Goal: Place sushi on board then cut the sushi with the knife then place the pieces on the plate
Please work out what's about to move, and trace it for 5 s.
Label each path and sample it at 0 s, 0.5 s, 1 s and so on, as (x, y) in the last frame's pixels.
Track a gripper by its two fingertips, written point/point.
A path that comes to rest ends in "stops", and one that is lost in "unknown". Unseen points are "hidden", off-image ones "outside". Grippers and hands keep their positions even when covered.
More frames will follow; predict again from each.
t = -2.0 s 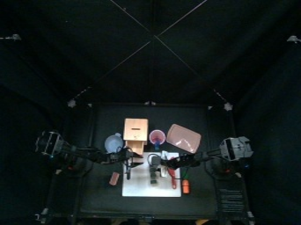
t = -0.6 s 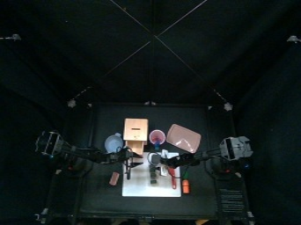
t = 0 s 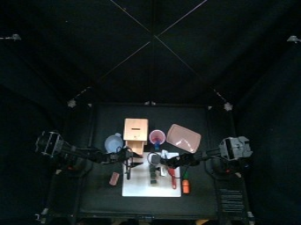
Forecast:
dark green sushi piece: (152, 167) (152, 167) hidden hidden (177, 134) stops
dark green sushi piece: (152, 171) (152, 171) (152, 171) (152, 171) (152, 171) (152, 171) (152, 171) (156, 167) (161, 161) (165, 156) (187, 133)
robot's right gripper: (152, 170)/(152, 161) (152, 169)/(152, 162) (162, 160)/(164, 153) (176, 139)/(180, 135) (172, 136)/(178, 131) (169, 146)/(174, 138) (158, 173)/(159, 163) (152, 176)/(152, 166) (152, 175)/(152, 166) (159, 164)/(161, 158) (181, 138)/(185, 134)

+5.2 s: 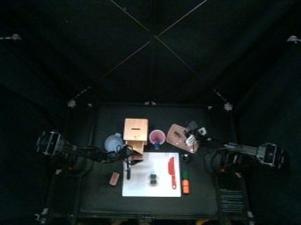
dark green sushi piece: (153, 177) (153, 177) (153, 177) (153, 177) (153, 177) (153, 176) (153, 174) hidden (185, 141) stops
robot's right gripper: (183, 135)/(188, 132) (181, 137)/(186, 133) (175, 139)/(181, 134) (160, 178)/(160, 169) (153, 182)/(154, 173) (153, 179)/(153, 171) (153, 178)/(153, 171) (172, 155)/(175, 149) (181, 144)/(185, 139) (181, 145)/(184, 140) (181, 145)/(186, 138)

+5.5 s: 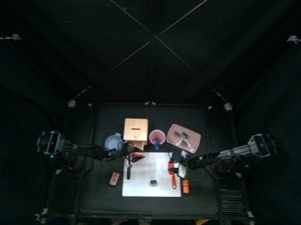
dark green sushi piece: (153, 182) (153, 182) (153, 182) (154, 181) hidden hidden (192, 139) hidden hidden hidden (192, 141)
robot's right gripper: (168, 170)/(170, 160) (156, 186)/(156, 175) (153, 188)/(152, 178) (159, 176)/(159, 170) (183, 148)/(187, 143) (189, 143)/(192, 138) (189, 141)/(192, 137) (190, 141)/(193, 137) (188, 142)/(193, 135) (178, 144)/(182, 136) (167, 163)/(166, 154)

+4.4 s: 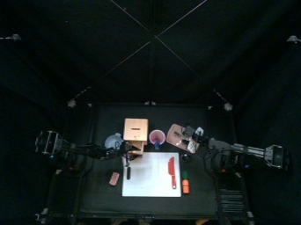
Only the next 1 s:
robot's left gripper: (140, 149)/(141, 158) (144, 148)/(145, 157) (146, 155)/(146, 164)
robot's right gripper: (181, 141)/(186, 133) (168, 161)/(168, 152) (164, 169)/(163, 160)

